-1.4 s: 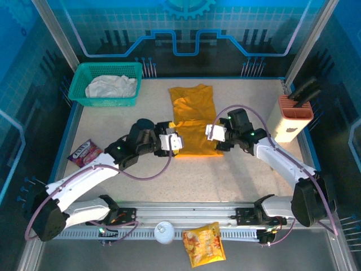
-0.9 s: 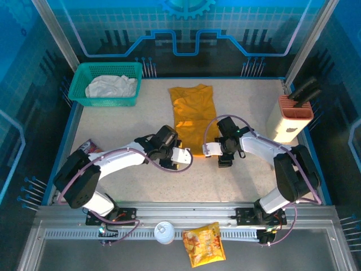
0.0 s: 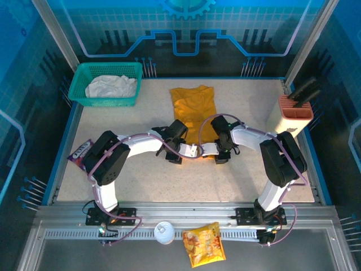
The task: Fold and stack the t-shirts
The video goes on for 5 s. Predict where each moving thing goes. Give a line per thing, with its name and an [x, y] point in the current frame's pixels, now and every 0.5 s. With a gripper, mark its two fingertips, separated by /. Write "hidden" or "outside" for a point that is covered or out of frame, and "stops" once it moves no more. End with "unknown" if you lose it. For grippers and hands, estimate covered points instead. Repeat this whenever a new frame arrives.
orange t-shirt: [195, 122] [195, 122] [189, 127] [190, 139] [190, 142] [191, 142] [190, 138] [190, 132] stops
robot's left gripper: [183, 149]/[180, 159] [180, 153]/[180, 154] [177, 157]/[177, 157] [172, 165]/[172, 165] [168, 153]/[168, 153] [172, 128]/[172, 128] [174, 119]/[174, 119] [172, 117]/[173, 120] [156, 97]/[170, 111] [132, 94]/[154, 94] [162, 135]/[163, 135]
robot's right gripper: [217, 161]/[216, 154] [215, 155]/[215, 155] [214, 157]/[214, 157] [216, 166]/[216, 165] [215, 154]/[215, 154] [212, 131]/[212, 130] [210, 121]/[210, 121] [207, 122]/[210, 115] [211, 110]/[223, 102] [217, 118]/[234, 116] [208, 143]/[216, 143]

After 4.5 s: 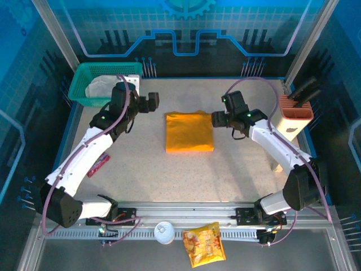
orange t-shirt: [190, 132] [190, 132] [190, 128] [188, 113] [187, 100] [187, 96] stops
robot's left gripper: [132, 95]/[154, 95] [163, 136]/[163, 136] [172, 141]/[173, 141] [170, 120]/[170, 120] [171, 108]/[171, 108] [169, 105]/[170, 105] [160, 95]/[176, 94] [138, 76]/[160, 79] [120, 128]/[140, 130] [118, 128]/[138, 129] [118, 124]/[137, 125]
robot's right gripper: [217, 118]/[234, 117] [208, 143]/[216, 144] [206, 142]/[211, 142] [204, 125]/[208, 126] [205, 110]/[208, 111] [204, 107]/[207, 108] [206, 105]/[217, 106] [227, 105]/[242, 105] [237, 141]/[258, 139] [234, 136]/[253, 133] [233, 125]/[252, 122]

